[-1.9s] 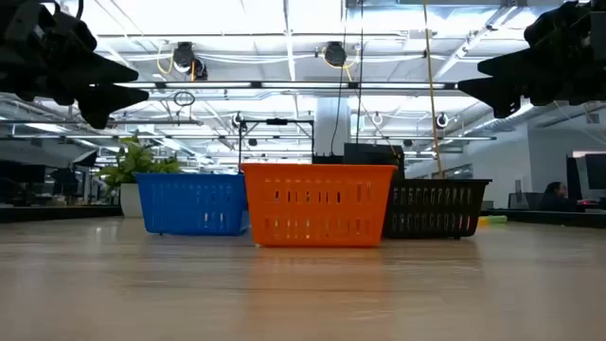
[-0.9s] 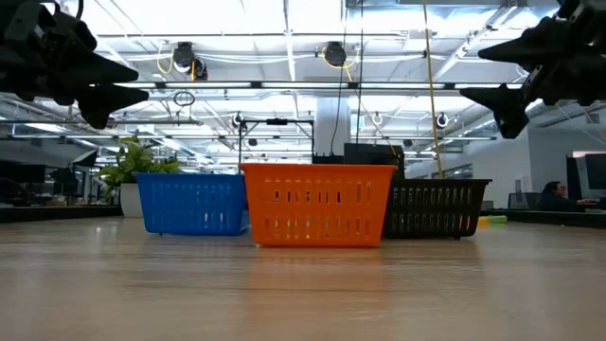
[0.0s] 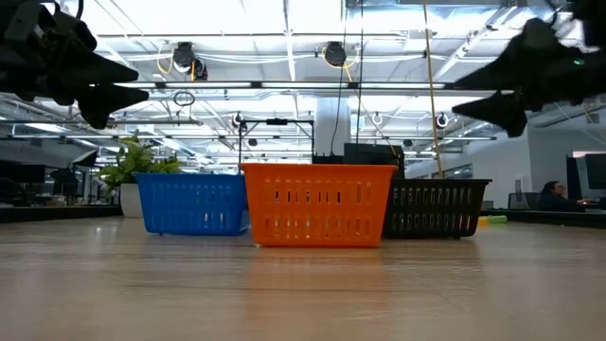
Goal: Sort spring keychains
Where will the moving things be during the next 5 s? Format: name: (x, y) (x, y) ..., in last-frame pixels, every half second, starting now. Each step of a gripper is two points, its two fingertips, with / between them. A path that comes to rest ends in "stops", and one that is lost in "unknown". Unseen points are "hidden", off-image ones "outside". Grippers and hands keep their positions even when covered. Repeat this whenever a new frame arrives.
blue spring keychain: hidden hidden hidden hidden hidden hidden hidden hidden hidden (388, 93) (372, 68)
yellow spring keychain: (475, 222) (475, 222) (475, 222) (475, 222) (475, 222) (479, 222) (483, 222) (486, 222) (489, 222) stops
robot's right gripper: (455, 85)/(457, 107) (424, 142)/(439, 144) (441, 207)/(458, 205) (445, 221)/(461, 219) (443, 226)/(460, 225) (450, 227)/(458, 226) (455, 226)/(455, 226) (440, 186)/(440, 186) (409, 145)/(409, 145) (393, 107)/(393, 107) (392, 62)/(392, 62)

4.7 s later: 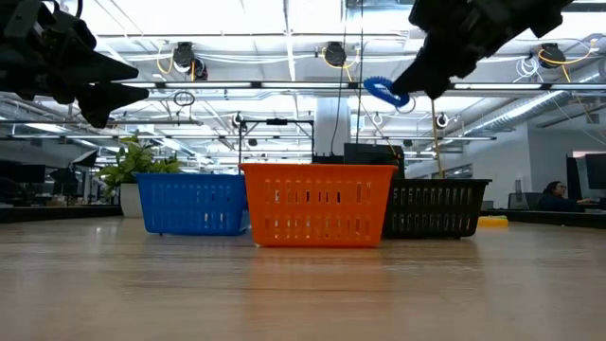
blue spring keychain: (388, 93) (360, 51) (340, 32) (330, 36) (322, 28) (315, 25) (308, 22) (309, 22) (313, 23) (311, 21) (257, 41)
robot's left gripper: (149, 95)/(138, 75) (153, 85)/(144, 69) (154, 64)/(145, 44) (168, 73)/(166, 57) (251, 47)/(250, 48) (289, 16)/(289, 27) (304, 7)/(304, 17) outside/(305, 9) (305, 6)/(305, 6) (303, 4)/(303, 4) (275, 10)/(275, 10)
robot's right gripper: (394, 86)/(394, 86) (375, 42)/(375, 42) (341, 29)/(341, 29) (339, 34)/(339, 35) (312, 17)/(312, 17) (311, 22)/(311, 23) (311, 22)/(311, 22) (311, 23)/(311, 23) (311, 23)/(311, 23) (312, 18)/(310, 28) (334, 9)/(330, 39)

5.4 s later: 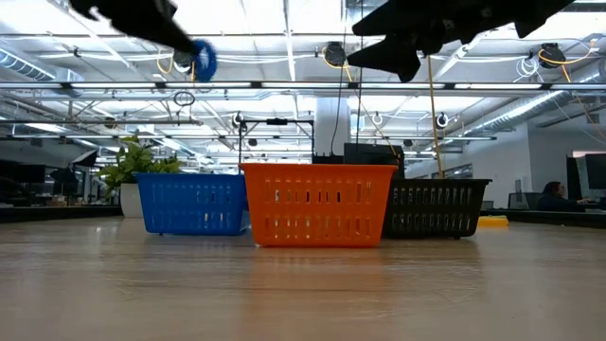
blue spring keychain: (203, 61) (195, 128) (206, 172) (205, 179) hidden hidden hidden hidden hidden hidden hidden
robot's left gripper: (195, 58)/(195, 58) (190, 123)/(190, 123) (201, 166)/(201, 166) (203, 164)/(199, 166) (203, 164)/(200, 166) (203, 164)/(200, 166) (204, 163)/(201, 165) (220, 152)/(218, 153) (249, 123)/(248, 122) (264, 102)/(264, 101) (265, 101)/(265, 100)
robot's right gripper: (352, 30)/(349, 59) (349, 32)/(348, 58) (349, 32)/(348, 58) (349, 33)/(348, 58) (359, 49)/(357, 78) outside outside outside outside outside outside

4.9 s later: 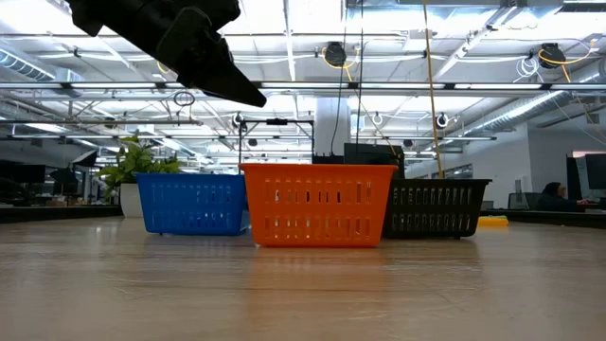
blue spring keychain: hidden hidden hidden hidden (540, 68) (447, 109) (393, 114) (384, 81) (393, 54) (393, 55) (387, 71)
robot's left gripper: (265, 101)/(265, 100) (266, 100)/(266, 99) (266, 99)/(266, 98) (266, 99)/(266, 98) (266, 99)/(266, 98) (266, 99)/(266, 98) (266, 99)/(266, 98) (265, 95)/(265, 94) (210, 10)/(209, 5) (196, 18)/(194, 14) (209, 40)/(209, 37)
robot's right gripper: outside outside outside outside (575, 45)/(574, 46) (430, 110)/(430, 111) (385, 104)/(385, 104) (380, 69)/(380, 69) (390, 41)/(389, 41) (390, 43)/(389, 43) (381, 63)/(381, 63)

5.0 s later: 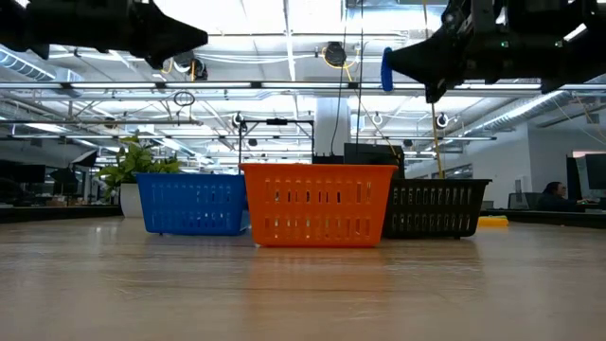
blue spring keychain: (387, 71) (358, 66) (319, 54) (296, 46) stops
robot's left gripper: (209, 40)/(209, 37) (221, 76)/(221, 65) (239, 78)/(235, 62) (254, 72)/(250, 56) (293, 51)/(291, 35) (305, 52)/(305, 38) stops
robot's right gripper: (381, 63)/(381, 63) (349, 56)/(349, 57) (300, 55)/(300, 55) (290, 31)/(290, 31) stops

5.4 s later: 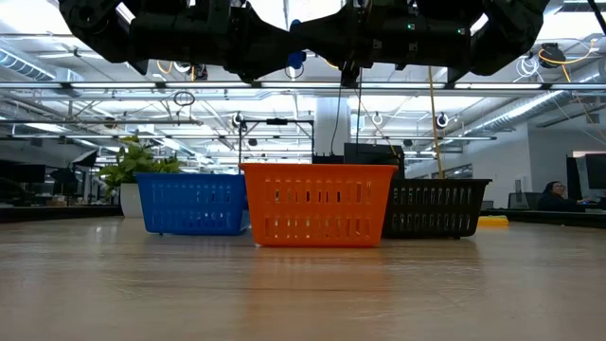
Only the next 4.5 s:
blue spring keychain: (296, 46) (296, 48) (295, 50) (294, 52) (264, 66) (234, 80) (216, 88) hidden hidden hidden
robot's left gripper: (305, 55)/(305, 43) (305, 55)/(305, 43) (305, 53)/(305, 51) (305, 54)/(305, 52) (293, 60)/(293, 59) (254, 61)/(253, 60) (215, 126)/(213, 125) (212, 153)/(209, 152) (214, 156)/(207, 150) (219, 134)/(210, 126)
robot's right gripper: (290, 34)/(290, 35) (290, 34)/(290, 35) (290, 34)/(290, 34) (289, 31)/(290, 37) (291, 26)/(291, 48) (308, 24)/(308, 49) stops

